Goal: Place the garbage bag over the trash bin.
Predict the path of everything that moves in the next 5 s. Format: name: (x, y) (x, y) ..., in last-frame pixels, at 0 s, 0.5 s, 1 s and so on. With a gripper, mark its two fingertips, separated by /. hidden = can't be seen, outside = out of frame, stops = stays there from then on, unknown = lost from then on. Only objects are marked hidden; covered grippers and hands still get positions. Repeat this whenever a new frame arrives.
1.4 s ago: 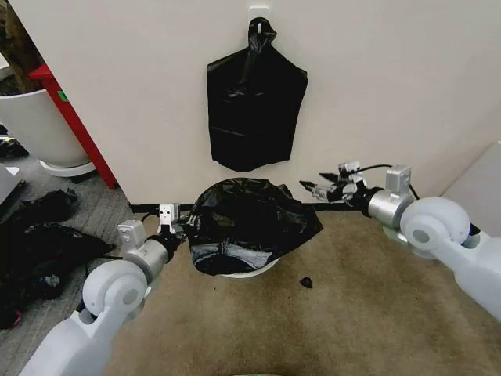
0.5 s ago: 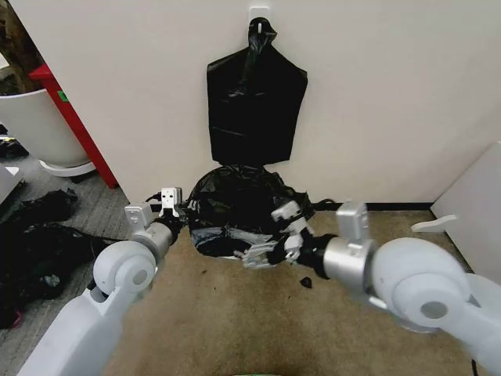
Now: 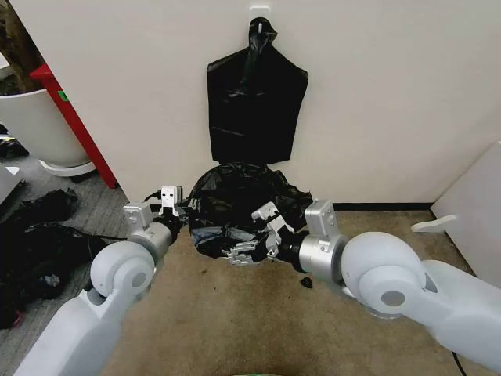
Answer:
robot's right gripper: (246, 224)/(218, 244) (237, 229)/(226, 236) (232, 237)/(232, 237) (231, 260)/(231, 260) (246, 274)/(246, 274) (259, 278)/(259, 278) (267, 271)/(262, 274) (287, 234)/(265, 247) (325, 194)/(307, 179) (309, 212)/(302, 190) (301, 209)/(296, 195)

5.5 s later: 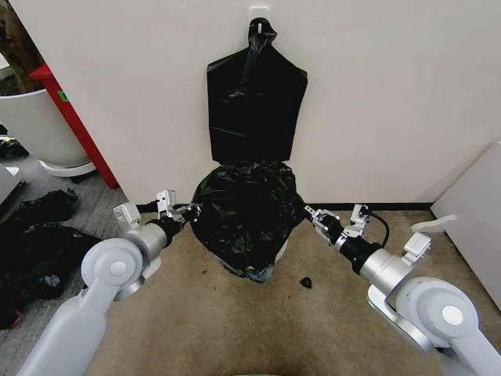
black garbage bag: (247, 218) (253, 221) (258, 224) (256, 224) (254, 223) (250, 225) (244, 228) (237, 232) (237, 234) (242, 240) (247, 243)
robot's left gripper: (204, 201)/(205, 200) (205, 202)/(206, 202) (209, 205)/(209, 205) (210, 203)/(211, 202) (211, 202)/(212, 202) (205, 201)/(206, 201) (197, 207)/(198, 207) (197, 204)/(198, 204) (198, 204)/(199, 204) (202, 206)/(203, 206) (209, 213)/(210, 213)
robot's right gripper: (301, 204)/(300, 201) (308, 202)/(308, 202) (319, 213)/(319, 213) (318, 224)/(318, 224) (314, 230)/(314, 230) (314, 234)/(305, 228) (329, 203)/(304, 204) (283, 202)/(263, 209) (249, 212)/(246, 213) (240, 222)/(240, 222) (238, 229)/(238, 229)

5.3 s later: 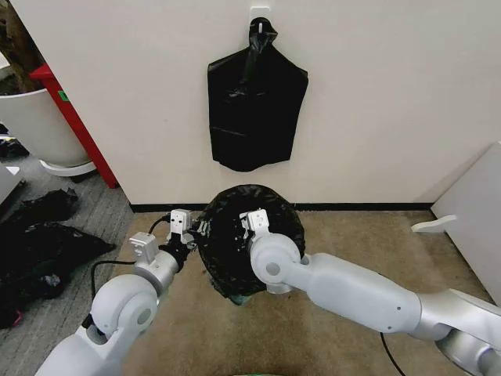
black garbage bag: (250, 243) (258, 243) (265, 242) (268, 241) (266, 242) (260, 244) (259, 243) (259, 240) (255, 239) (255, 241) (256, 243)
robot's right gripper: (242, 232)/(242, 232) (246, 237)/(246, 237) (248, 240)/(248, 240) (249, 241)/(249, 241) (249, 240)/(249, 240) (241, 239)/(241, 239) (242, 240)/(242, 240) (251, 243)/(243, 245) (253, 239)/(228, 243) (254, 236)/(224, 241) (260, 242)/(231, 246)

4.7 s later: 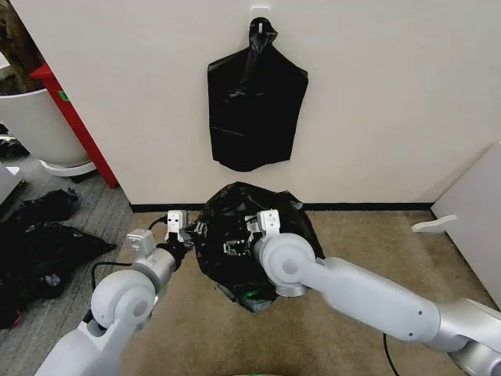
robot's left gripper: (208, 214)/(209, 214) (209, 213)/(210, 213) (205, 217)/(206, 217) (205, 210)/(206, 210) (204, 211)/(205, 211) (202, 218)/(203, 218) (206, 228)/(207, 228) (210, 228)/(211, 228) (212, 223)/(213, 223) stops
robot's right gripper: (256, 239)/(227, 243) (259, 240)/(230, 243) (253, 237)/(223, 243) (249, 243)/(220, 247) (245, 231)/(214, 236) (237, 211)/(203, 218) (282, 188)/(252, 190) (321, 199)/(309, 179) (315, 213)/(309, 196) (305, 214)/(299, 201) (299, 212)/(297, 208)

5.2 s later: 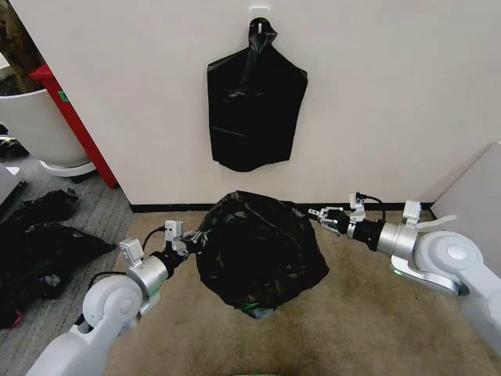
black garbage bag: (260, 251) (260, 253) (261, 255) (258, 251) (254, 245) (237, 236) (241, 219) (245, 219) (246, 220) (248, 221) (250, 220)
white trash bin: hidden hidden hidden hidden hidden (236, 233) (241, 218) (245, 217) (246, 218) (248, 219) (250, 218)
robot's left gripper: (214, 224)/(214, 224) (215, 223)/(216, 223) (218, 221)/(219, 221) (219, 219)/(220, 219) (214, 221)/(215, 220) (197, 221)/(197, 221) (199, 209)/(200, 208) (203, 209)/(203, 208) (203, 210)/(204, 210) (206, 210)/(207, 210) (208, 210)/(209, 209)
robot's right gripper: (300, 208)/(300, 208) (300, 210)/(300, 210) (299, 221)/(299, 221) (303, 225)/(302, 225) (318, 216)/(309, 212) (323, 230)/(312, 230) (301, 267)/(294, 266) (293, 259)/(288, 256) (283, 256)/(281, 253) (280, 258)/(279, 258) (282, 261)/(282, 261)

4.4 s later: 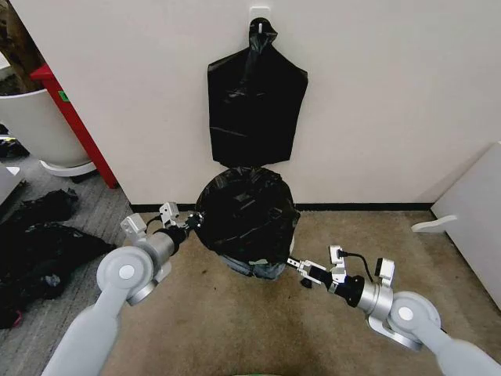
black garbage bag: (247, 221) (250, 221) (252, 220) (251, 221) (245, 224) (240, 241) (244, 250) (250, 248) (256, 246) (260, 246) (263, 248)
robot's left gripper: (205, 211)/(206, 210) (207, 210)/(208, 209) (210, 209)/(210, 208) (209, 210)/(209, 209) (202, 211)/(203, 211) (201, 226)/(202, 226) (206, 235)/(207, 235) (216, 229)/(217, 228) (220, 218)/(221, 218) stops
robot's right gripper: (280, 255)/(279, 255) (281, 259)/(281, 259) (284, 268)/(284, 268) (281, 276)/(280, 276) (287, 278)/(280, 292) (307, 254)/(296, 272) (308, 224)/(290, 237) (293, 219)/(271, 226) (255, 232)/(250, 232) (255, 231)/(255, 231) (258, 231)/(258, 231)

